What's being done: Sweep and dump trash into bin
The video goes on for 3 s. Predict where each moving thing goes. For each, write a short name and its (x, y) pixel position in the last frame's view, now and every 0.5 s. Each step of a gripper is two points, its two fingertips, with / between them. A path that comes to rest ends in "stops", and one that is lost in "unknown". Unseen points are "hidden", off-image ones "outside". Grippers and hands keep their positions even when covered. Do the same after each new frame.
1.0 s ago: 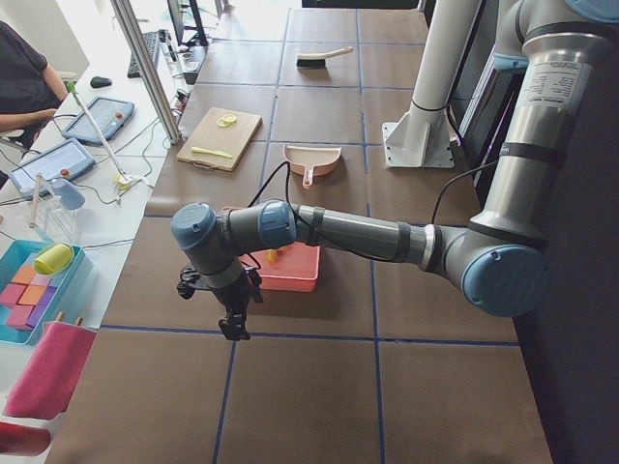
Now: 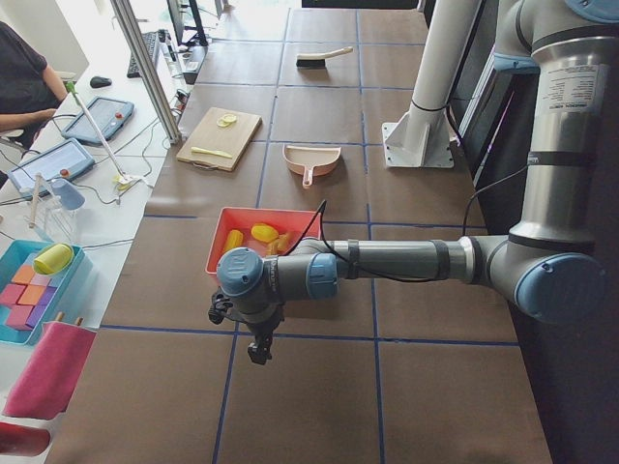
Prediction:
robot's left gripper: (270, 357)/(282, 322) (266, 353)/(276, 317) (267, 351)/(272, 315) stops

